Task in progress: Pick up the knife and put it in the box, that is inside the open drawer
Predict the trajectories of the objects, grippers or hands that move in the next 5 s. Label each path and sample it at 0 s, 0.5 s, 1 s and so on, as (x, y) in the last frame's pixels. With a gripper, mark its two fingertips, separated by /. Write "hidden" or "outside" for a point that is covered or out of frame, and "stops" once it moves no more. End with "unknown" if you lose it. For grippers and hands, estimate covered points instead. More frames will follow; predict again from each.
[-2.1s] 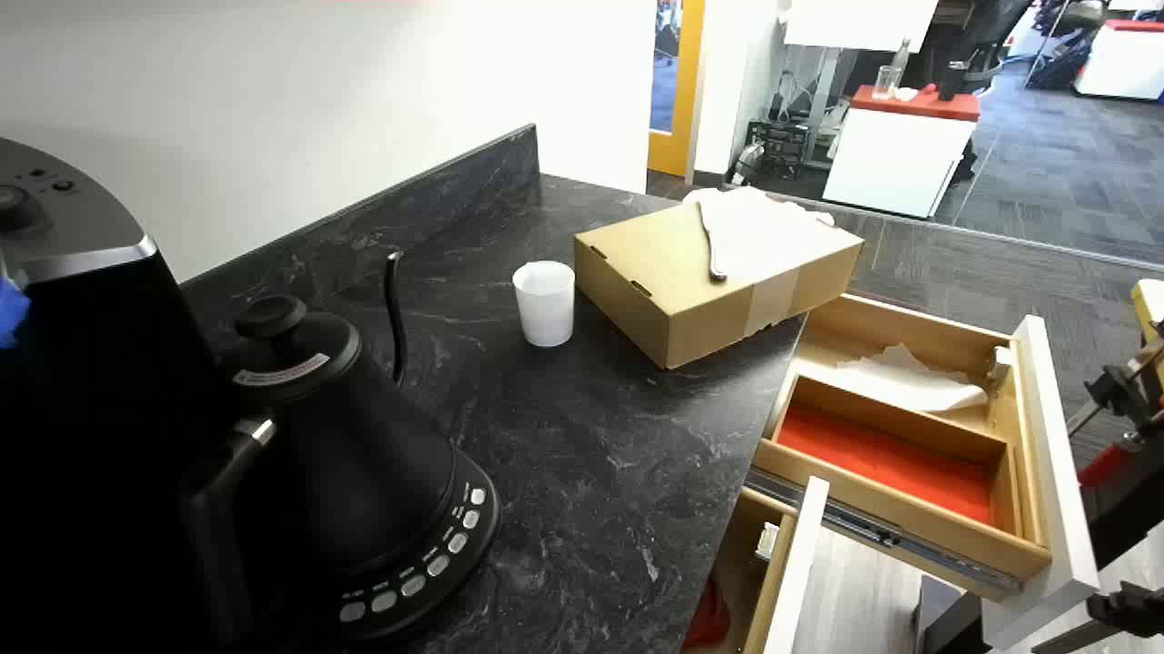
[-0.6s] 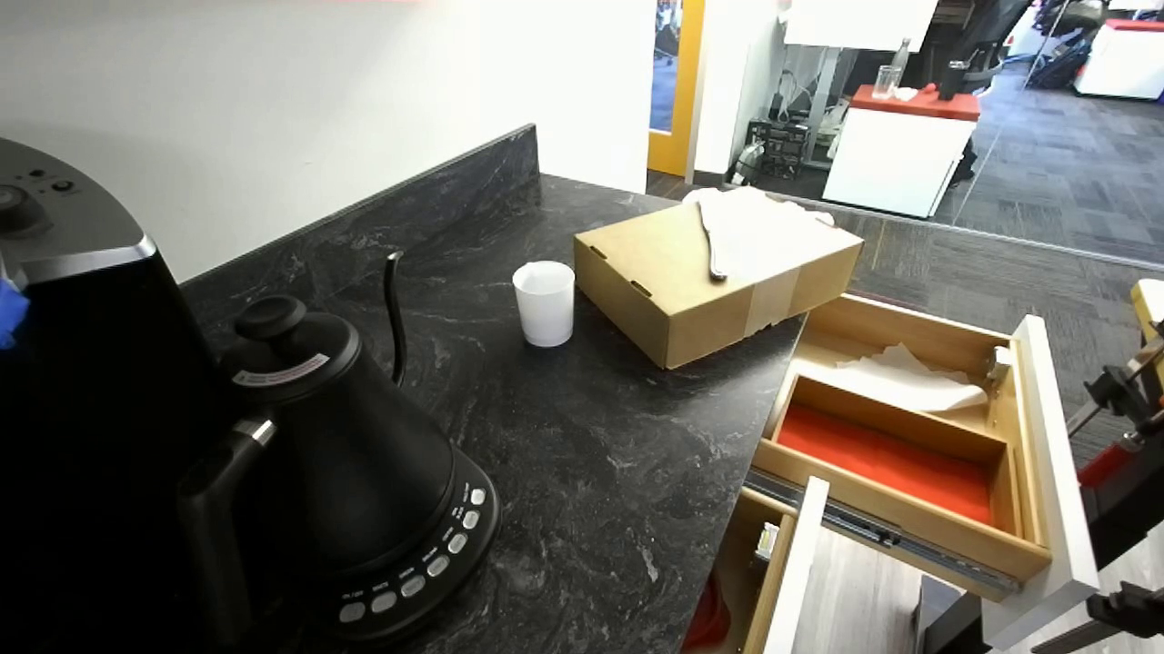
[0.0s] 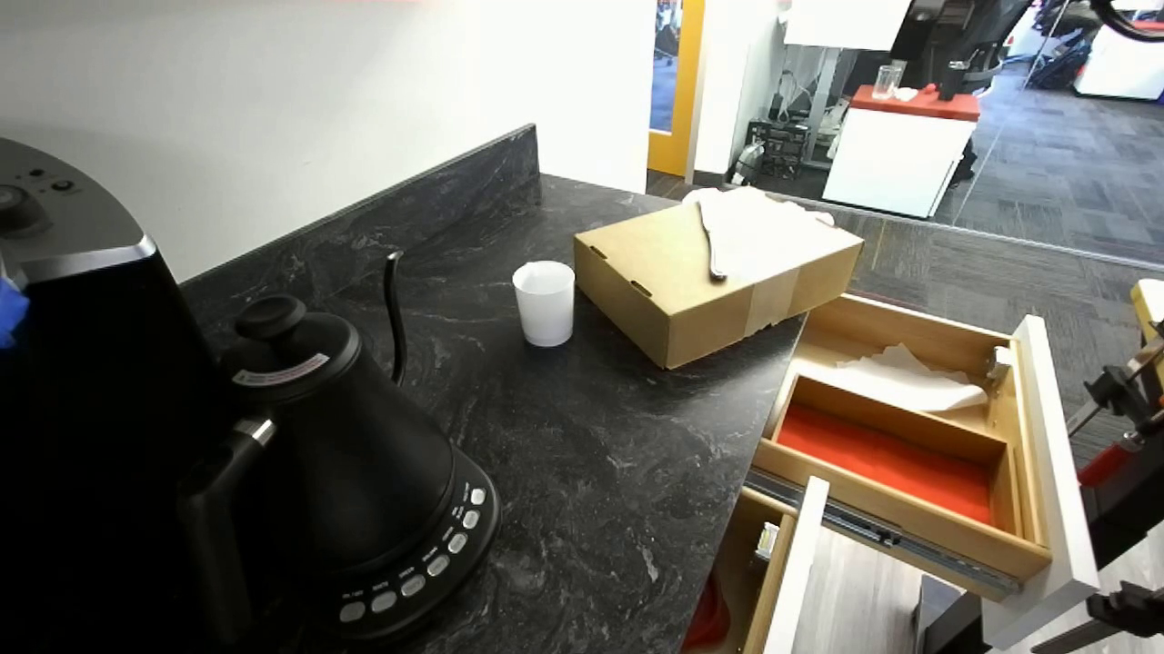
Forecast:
gripper: (902, 52)/(904, 58) (817, 104)/(764, 113) (804, 160)/(738, 167) (796, 173)/(729, 178) (796, 182)/(730, 188) (775, 214)/(711, 222) (742, 220)/(680, 225) (729, 231)/(666, 233) stops

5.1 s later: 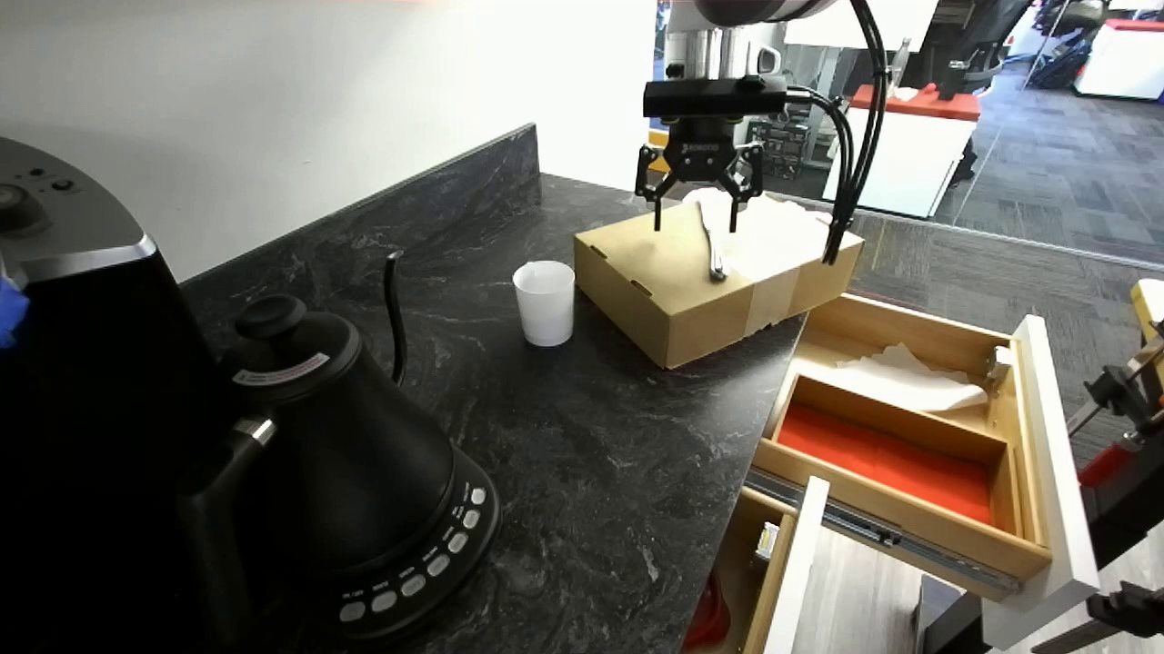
silver table knife: (709, 245) (709, 245) (709, 245) (709, 245) (709, 245) (710, 244) (711, 244) (716, 238) (723, 232) (727, 221) (731, 194)
gripper: (729, 230)/(662, 229) (739, 236)/(673, 232) (763, 245)/(696, 239) (759, 247)/(693, 238) (760, 247)/(694, 238) (757, 237)/(691, 228) (758, 243)/(702, 237) (746, 250)/(723, 248) (740, 249)/(730, 249) (729, 227)/(719, 225) (731, 200)/(720, 199)

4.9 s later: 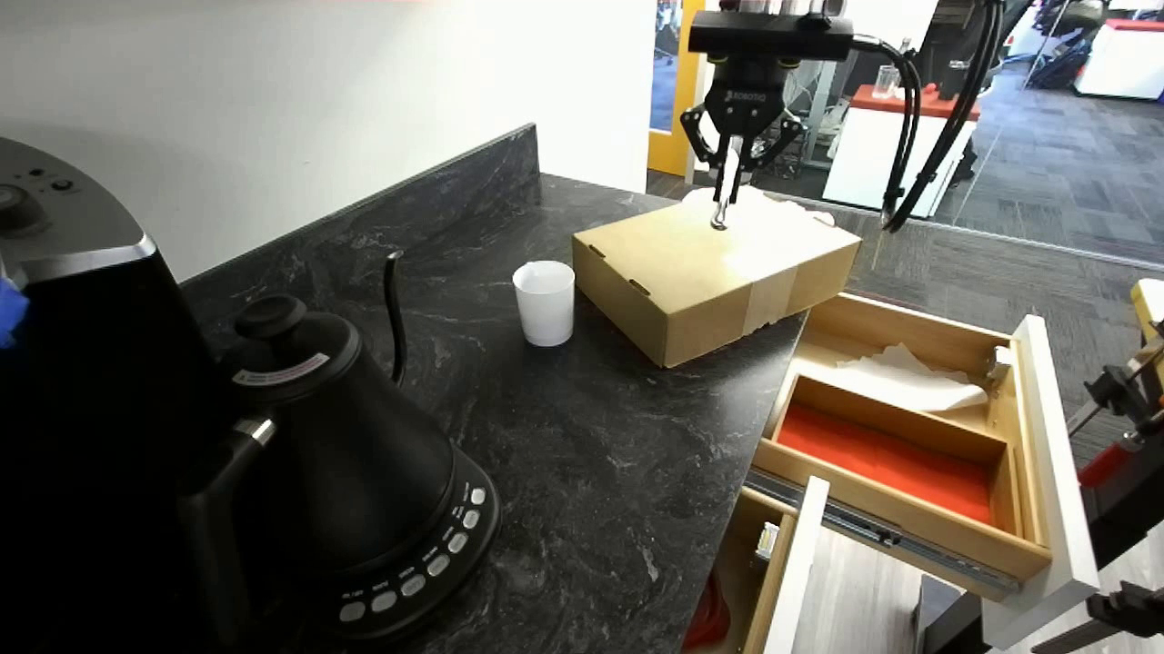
silver table knife: (726, 193) (765, 201) (831, 202) (920, 236) (1017, 262) (1046, 275) (1015, 284) (984, 302) (964, 318) (895, 455) (891, 470)
gripper: (730, 201)/(719, 200) (768, 205)/(757, 206) (845, 211)/(835, 213) (941, 243)/(933, 248) (1060, 266)/(1058, 273) (1074, 274)/(1076, 281) (1039, 283)/(1040, 290) (1010, 303)/(1013, 311) (992, 319)/(993, 327) (983, 322)/(984, 340) (959, 245)/(946, 271)

